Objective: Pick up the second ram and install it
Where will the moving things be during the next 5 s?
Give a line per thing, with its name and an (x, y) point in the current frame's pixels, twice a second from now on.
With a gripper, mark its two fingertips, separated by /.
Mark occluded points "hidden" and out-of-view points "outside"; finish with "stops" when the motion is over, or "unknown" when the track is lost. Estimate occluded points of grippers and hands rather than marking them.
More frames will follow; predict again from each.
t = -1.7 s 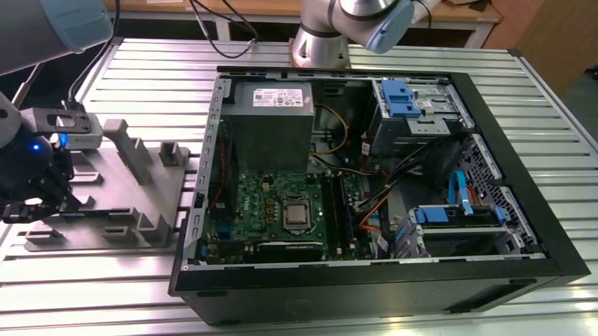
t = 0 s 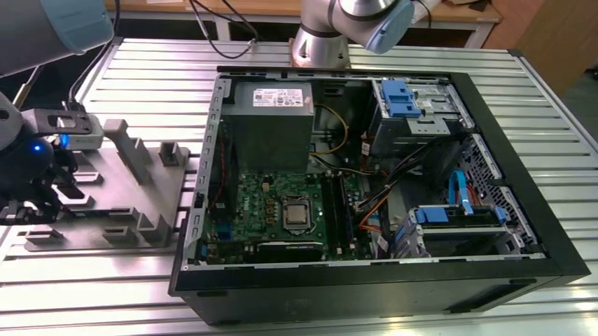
gripper: (84, 206)/(77, 224) (86, 208)/(79, 226) (88, 211)/(82, 228) (88, 211)/(82, 228) (89, 212)/(83, 229) (90, 212)/(84, 229) (90, 212)/(84, 228) (88, 218)/(86, 223) stops

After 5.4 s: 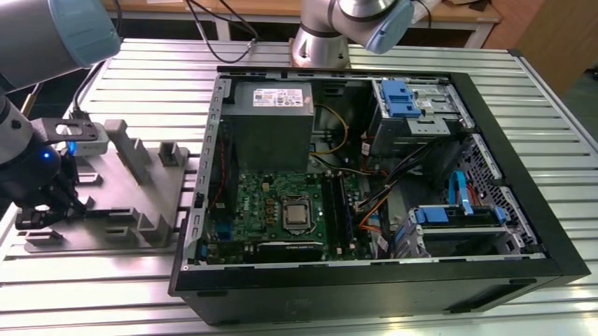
RAM stick: (90, 214) (90, 214) (90, 214) (90, 214) (90, 214) (89, 213) (86, 211) (84, 209) (82, 207) stops
gripper: (86, 219)/(86, 219) (86, 219)/(86, 219) (87, 219)/(87, 219) (87, 219)/(87, 219) (87, 219)/(87, 219) (86, 219)/(86, 219) (84, 217)/(84, 217) (82, 215)/(82, 215) (78, 212)/(78, 212) stops

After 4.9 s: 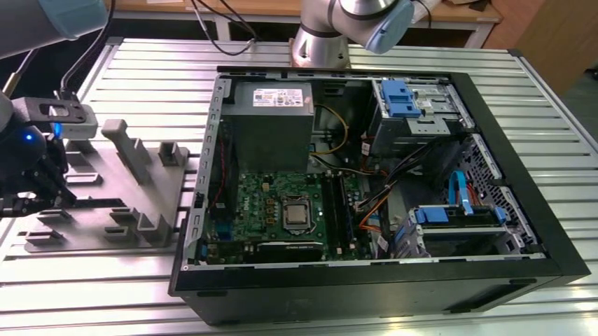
RAM stick: (79, 203) (79, 203) (77, 202) (73, 198) (67, 192) (58, 183) (50, 176) (43, 170) (36, 163) (27, 156) (18, 148)
gripper: (75, 209)/(75, 209) (75, 209)/(75, 209) (74, 208)/(74, 208) (70, 204)/(70, 204) (64, 199)/(64, 199) (52, 189)/(52, 189) (46, 183)/(46, 183) (39, 177)/(39, 177) (32, 171)/(32, 171) (24, 164)/(24, 164) (14, 155)/(14, 155)

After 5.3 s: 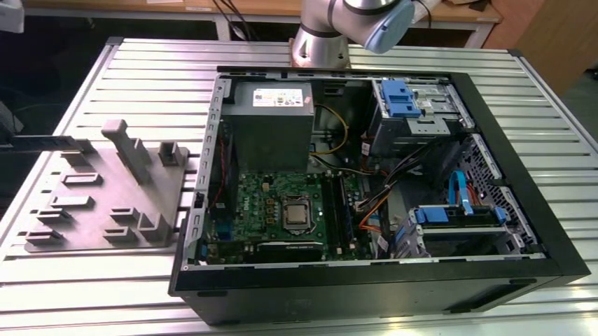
RAM stick: (12, 144) (6, 138) (3, 134) (3, 134) (4, 134) (7, 134) (15, 134) (26, 134) (36, 134) stops
gripper: (8, 150)/(8, 150) outside outside outside outside (2, 141)/(2, 141) (11, 141)/(11, 141) (21, 141)/(21, 141) (33, 141)/(33, 141) (38, 140)/(38, 140) (34, 136)/(34, 136)

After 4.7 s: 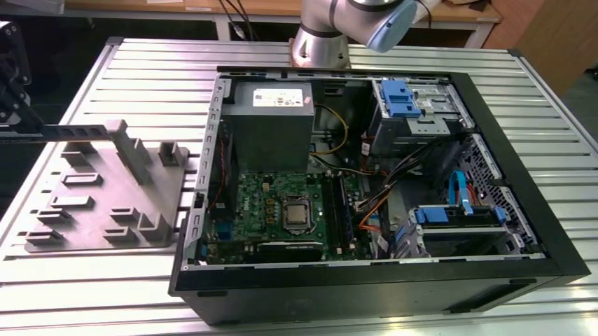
RAM stick: (42, 133) (37, 129) (35, 126) (36, 125) (51, 125) (67, 125) (89, 125) (109, 125) (128, 125) (148, 125) (168, 125)
gripper: (37, 139)/(37, 139) (31, 133)/(31, 133) (29, 132)/(29, 132) (31, 131)/(31, 131) (45, 131)/(45, 131) (63, 131)/(63, 131) (82, 131)/(82, 131) (100, 131)/(100, 131) (119, 131)/(119, 131) (138, 130)/(138, 130) (157, 130)/(157, 130)

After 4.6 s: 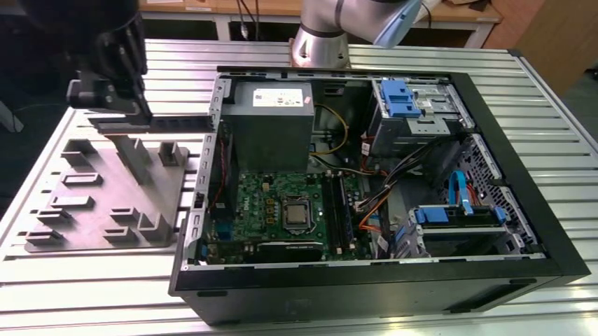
RAM stick: (152, 125) (172, 125) (191, 125) (211, 125) (230, 124) (250, 124) (270, 124) (289, 124) (302, 125) (304, 129) (306, 132)
gripper: (142, 130)/(142, 130) (162, 130)/(162, 130) (181, 130)/(181, 130) (202, 130)/(202, 130) (222, 130)/(222, 130) (242, 129)/(242, 129) (263, 129)/(263, 129) (283, 129)/(283, 129) (303, 129)/(303, 129) (306, 129)/(306, 129) (306, 132)/(306, 132)

